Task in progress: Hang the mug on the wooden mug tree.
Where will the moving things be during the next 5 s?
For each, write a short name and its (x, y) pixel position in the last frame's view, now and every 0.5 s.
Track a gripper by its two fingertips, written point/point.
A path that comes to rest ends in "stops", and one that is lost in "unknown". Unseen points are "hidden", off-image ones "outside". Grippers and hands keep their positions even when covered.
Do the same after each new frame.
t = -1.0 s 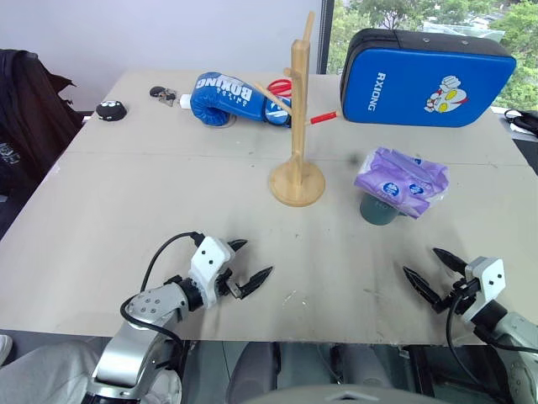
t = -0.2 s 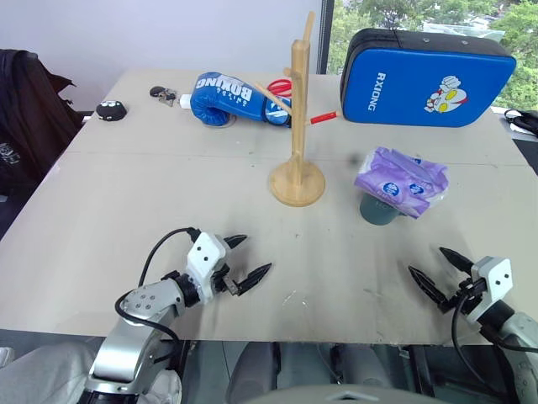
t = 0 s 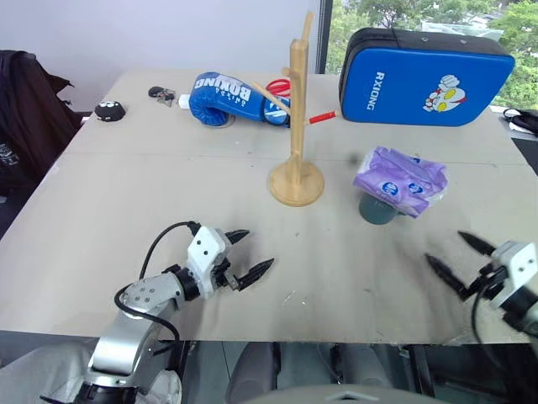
purple tissue pack: (401, 182) (401, 182) (409, 176) (436, 154) (485, 152) (490, 188) stops
teal mug with yellow interior: (389, 194) (389, 194) (389, 194) (389, 194) (389, 194) (389, 194) (389, 194) (389, 194) (398, 198) (395, 144) (364, 142)
left gripper: (250, 231)/(275, 258) (283, 201)/(305, 242) (288, 191)/(312, 231) (295, 180)/(321, 220) (313, 163)/(340, 204) (321, 163)/(347, 206) (314, 168)/(339, 210) (304, 189)/(325, 229) (300, 198)/(321, 237) (286, 144)/(318, 173) (273, 140)/(311, 166)
right gripper: (425, 254)/(457, 231) (382, 210)/(413, 168) (390, 199)/(403, 179) (423, 174)/(427, 167) (469, 159)/(485, 144) (456, 183)/(490, 162) (414, 203)/(449, 195) (400, 205)/(433, 201) (414, 202)/(424, 200) (415, 130)/(419, 121) (378, 118)/(382, 110)

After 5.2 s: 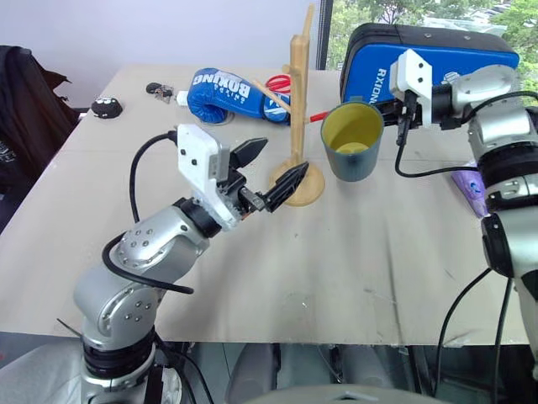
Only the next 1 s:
teal mug with yellow interior: (352, 141) (329, 140) (324, 148)
left gripper: (268, 139)/(308, 162) (248, 154)/(287, 177) (244, 170)/(282, 195)
right gripper: (363, 114)/(367, 105) (339, 115)/(342, 107) (365, 127)/(372, 97)

